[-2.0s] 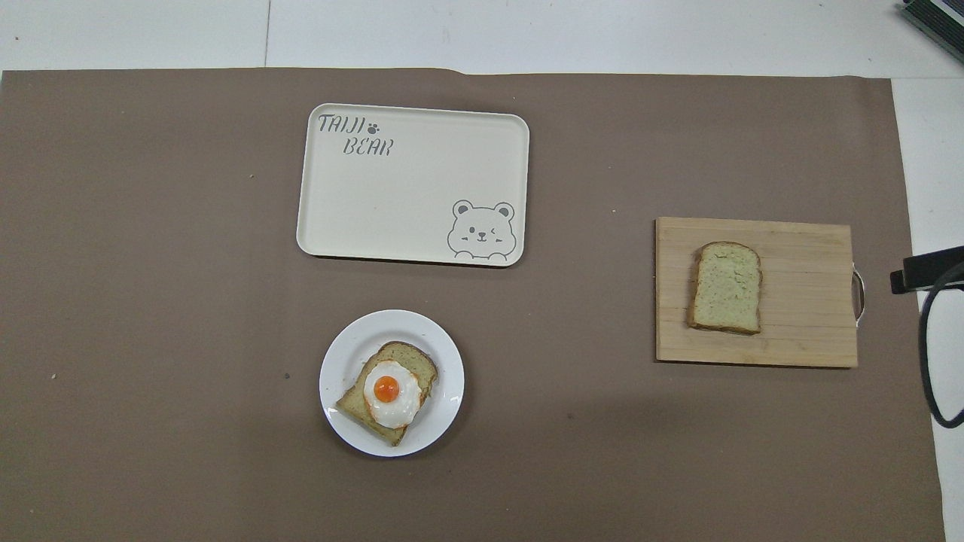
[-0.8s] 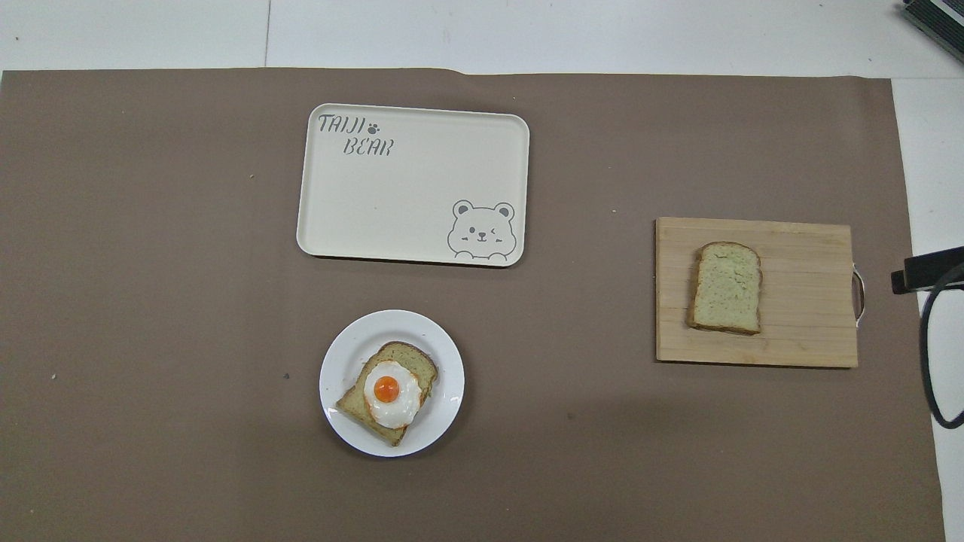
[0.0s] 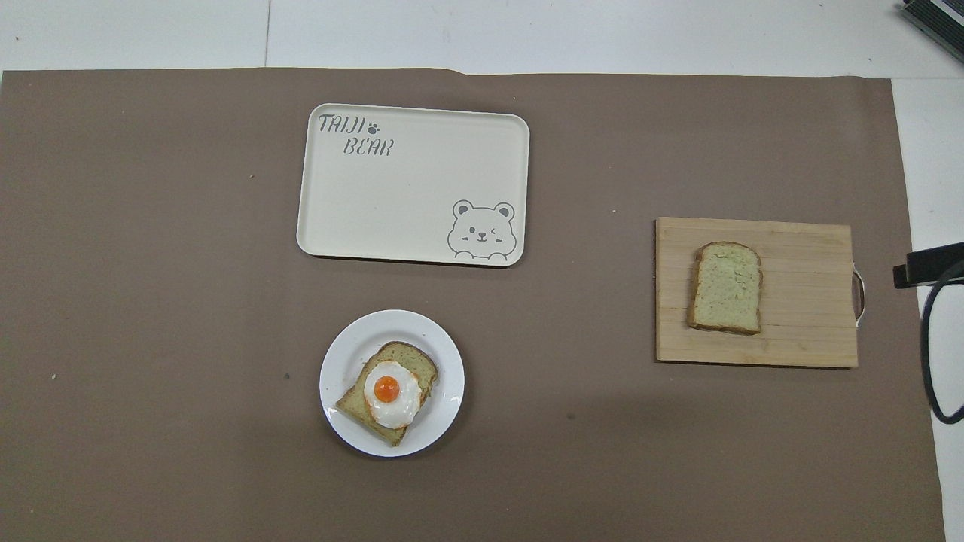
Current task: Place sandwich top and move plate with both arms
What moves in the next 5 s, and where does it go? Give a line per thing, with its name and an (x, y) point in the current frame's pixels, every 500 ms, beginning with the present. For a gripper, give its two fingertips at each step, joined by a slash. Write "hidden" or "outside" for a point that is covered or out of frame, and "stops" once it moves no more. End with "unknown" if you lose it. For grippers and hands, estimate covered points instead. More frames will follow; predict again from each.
robot's right gripper: outside/(903, 276) outside/(903, 276) outside/(903, 276) outside/(903, 278) outside/(904, 279) outside/(907, 279) outside/(908, 281) outside/(912, 293) outside/(900, 276) (933, 265)/(851, 264) (863, 260)/(794, 258)

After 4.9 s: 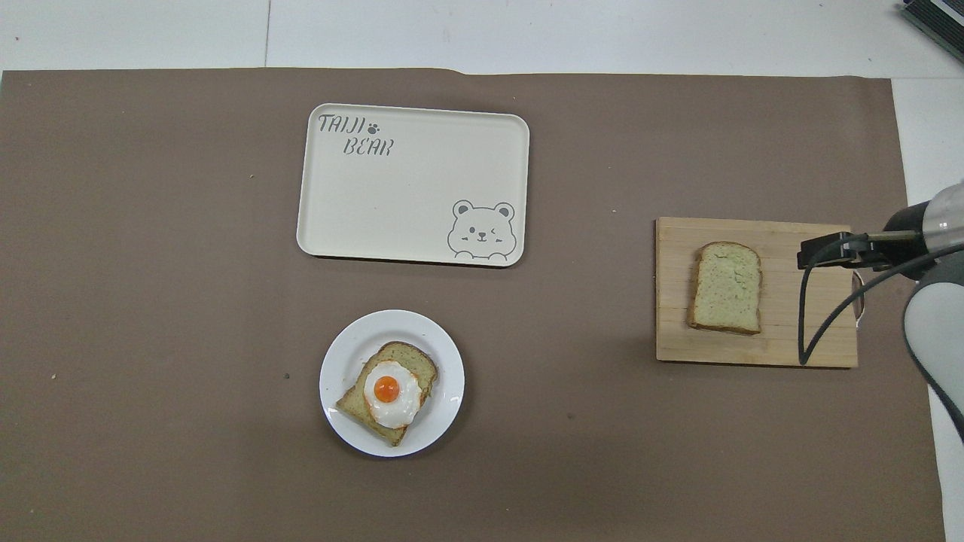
robot's right gripper: (871, 261)/(800, 259) (825, 262)/(765, 256) (793, 277)/(739, 270) (784, 288)/(734, 282) (777, 296)/(728, 289) (771, 299)/(724, 292) (751, 296)/(740, 294) (749, 295)/(745, 295) (749, 295)/(745, 294) (751, 283)/(748, 283) (772, 291)/(769, 290)

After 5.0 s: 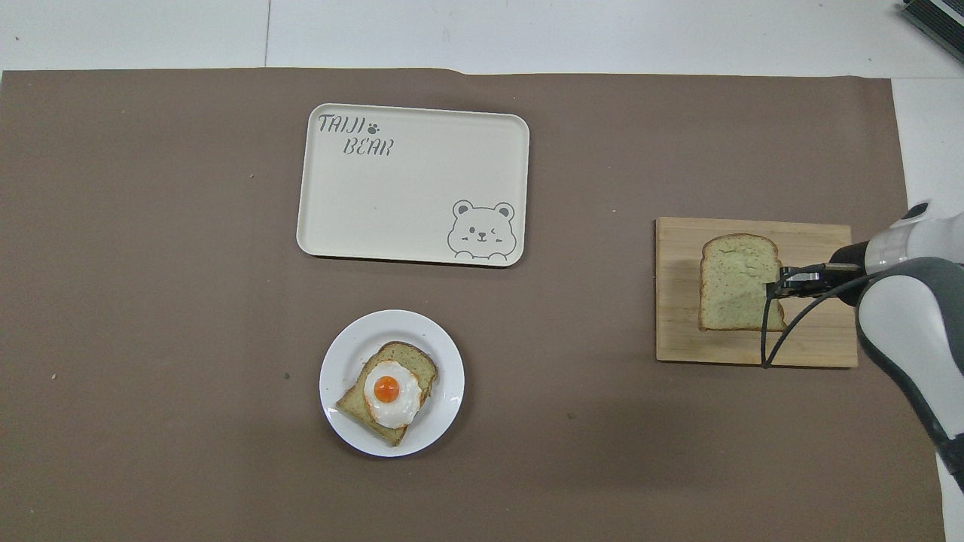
plain bread slice: (741, 282) (753, 293) (711, 298) (638, 316) (572, 344) (514, 360) (475, 367) (410, 382) (378, 388) stops
robot's right gripper: (772, 291)/(769, 290) (792, 300)/(789, 300) (743, 304)/(739, 304) (668, 323)/(664, 322) (604, 348)/(600, 348) (548, 364)/(545, 364) (508, 369)/(504, 369) (426, 397)/(422, 397) (401, 398)/(398, 398) (406, 391)/(402, 391) (406, 391)/(402, 391)

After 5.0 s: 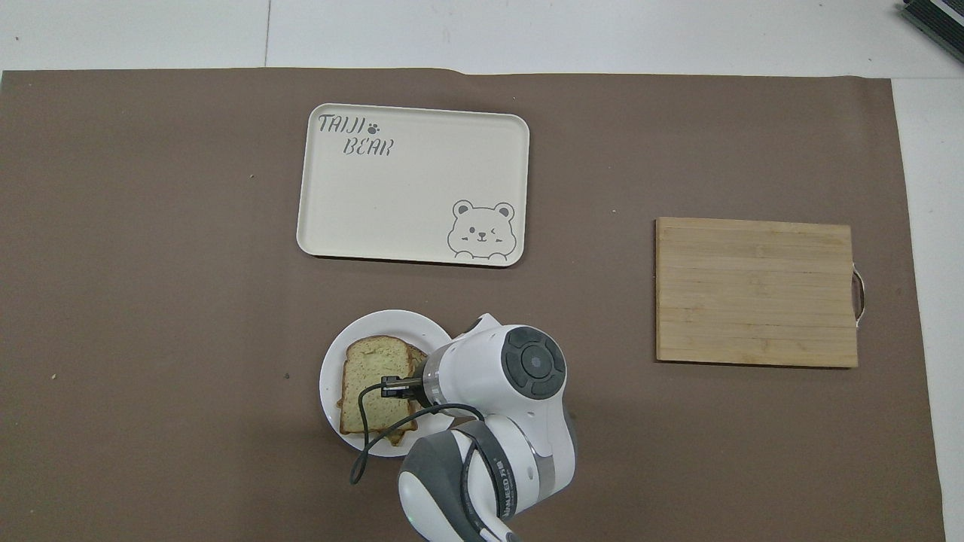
robot's left gripper: outside outside (27, 333)/outside (91, 343)/(12, 330) (190, 330)/(131, 324) (258, 347)/(224, 343) (294, 369)/(278, 365) (316, 372)/(305, 370) (341, 376)/(330, 375) (338, 377)/(335, 377) (324, 370)/(323, 370)
robot's right gripper: (406, 391)/(402, 391) (422, 391)/(387, 392) (451, 370)/(397, 374) (504, 326)/(448, 329) (573, 310)/(512, 318) (666, 296)/(600, 296) (773, 272)/(703, 269) (865, 254)/(786, 248) (955, 262)/(867, 251) (961, 276)/(872, 267) outside/(884, 296)

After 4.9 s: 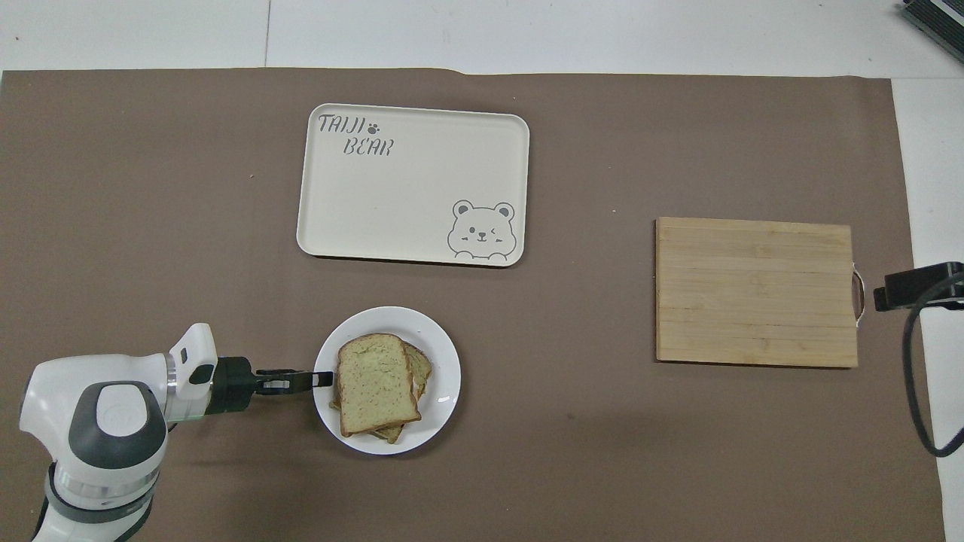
plain bread slice: (377, 385) (340, 313) (331, 220) (359, 191) (393, 195) (412, 195) stops
round white plate: (387, 379) (352, 309) (341, 217) (365, 190) (400, 195) (419, 193) stops
bread slice with fried egg: (384, 390) (349, 319) (338, 226) (362, 201) (395, 206) (414, 203) stops
robot's left gripper: (330, 376)/(329, 376) (289, 306)/(288, 307) (279, 221)/(278, 222) (310, 191)/(309, 192) (342, 197)/(341, 198) (363, 196)/(361, 197) (366, 193)/(345, 200) (323, 187)/(277, 184) (185, 187)/(118, 167) (3, 234)/outside outside

